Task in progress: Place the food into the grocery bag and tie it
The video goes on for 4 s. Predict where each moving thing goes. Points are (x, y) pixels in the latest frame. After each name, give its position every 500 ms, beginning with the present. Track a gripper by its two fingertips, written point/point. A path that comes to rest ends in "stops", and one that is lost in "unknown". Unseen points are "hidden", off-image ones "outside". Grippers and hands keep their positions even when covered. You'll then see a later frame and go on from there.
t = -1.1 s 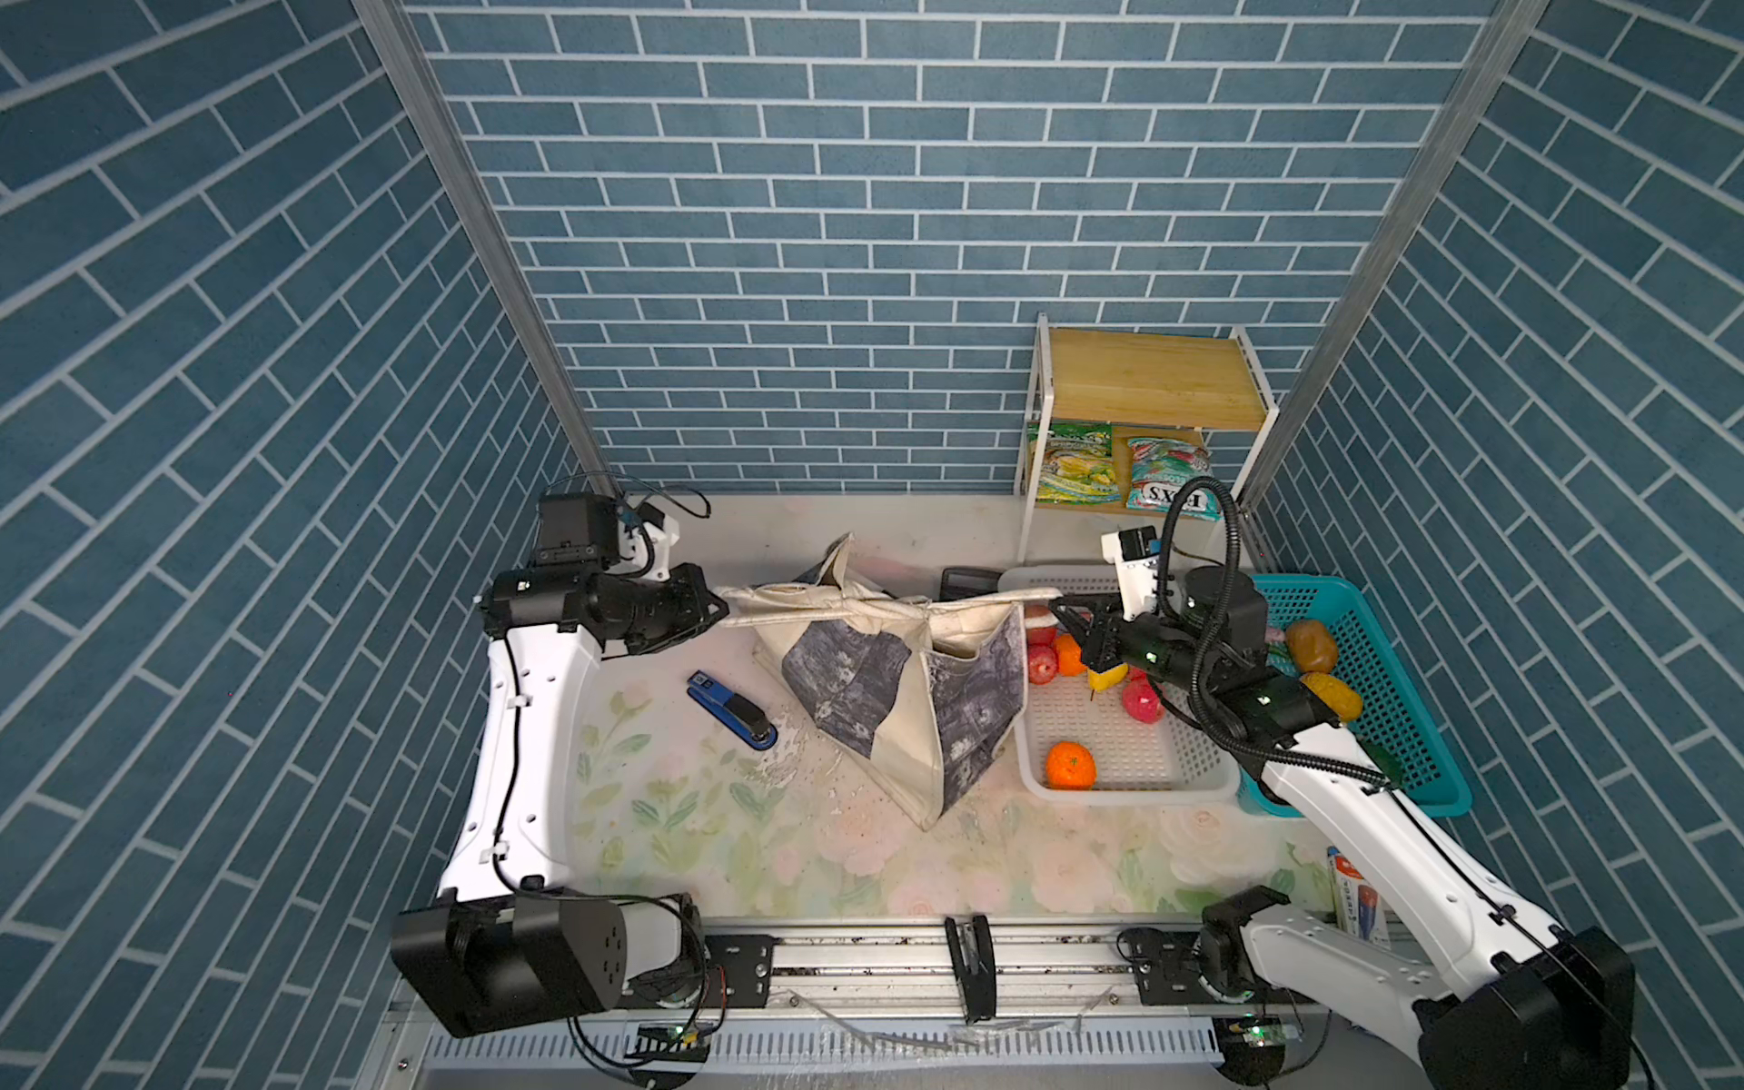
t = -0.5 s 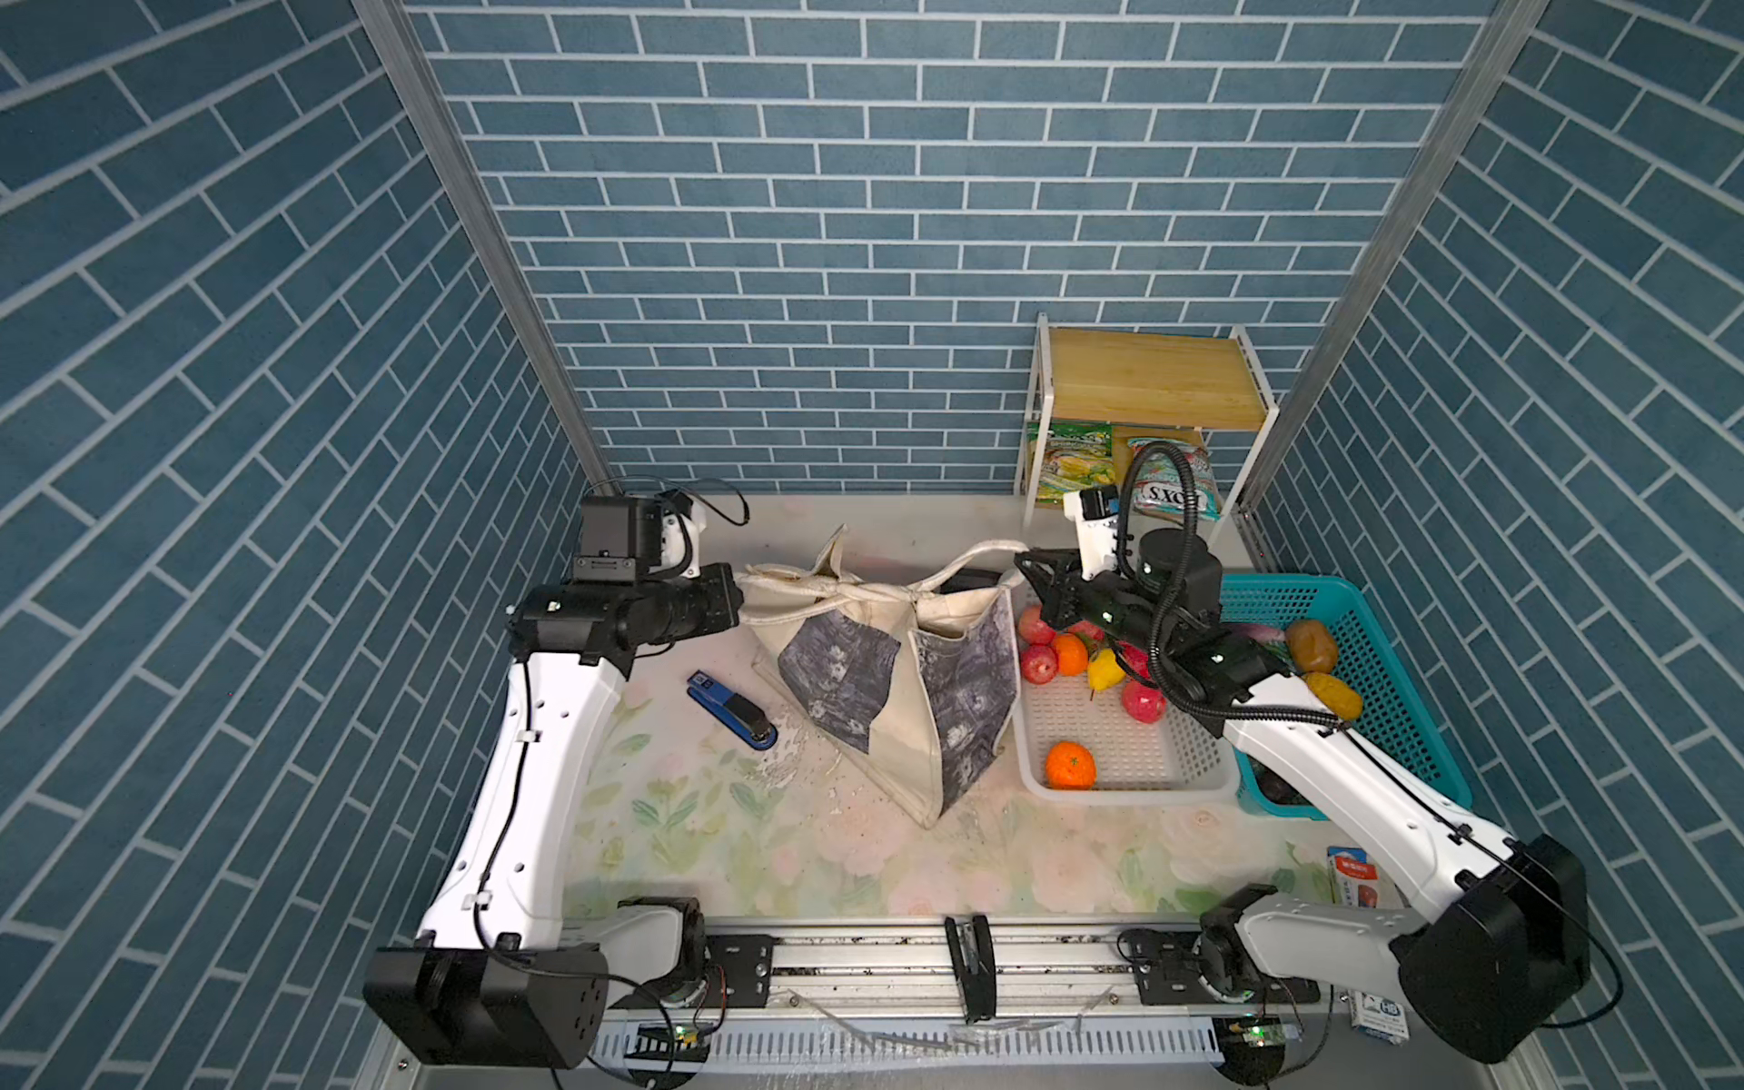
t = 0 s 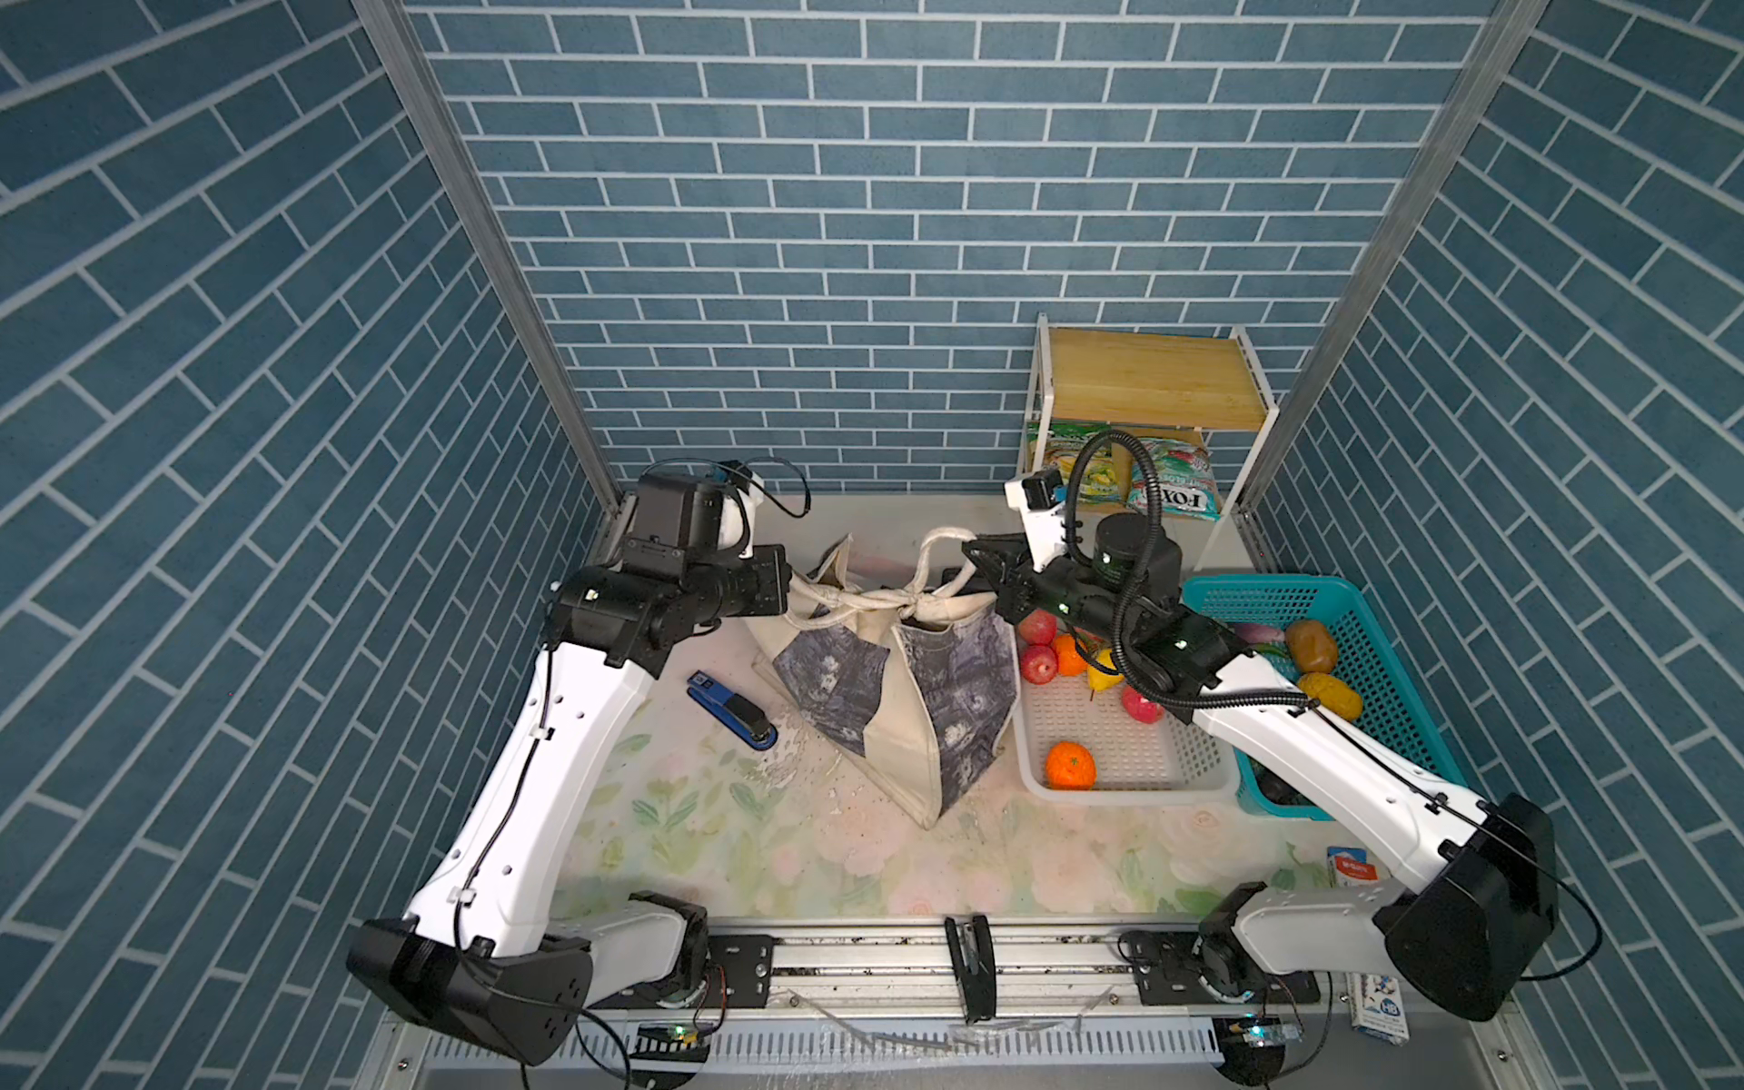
robot's left gripper: (789, 567)/(794, 567) (753, 573)/(793, 571) (652, 566)/(739, 559) (544, 653)/(638, 618) (573, 686)/(648, 647) (602, 692)/(670, 656) (632, 667)/(700, 645) (657, 645)/(725, 633) (659, 644)/(726, 633)
robot's right gripper: (963, 546)/(966, 544) (973, 562)/(994, 545) (1008, 565)/(1052, 532) (1140, 624)/(1204, 622) (1193, 663)/(1264, 682) (1191, 623)/(1260, 643) (1188, 616)/(1256, 634) stops

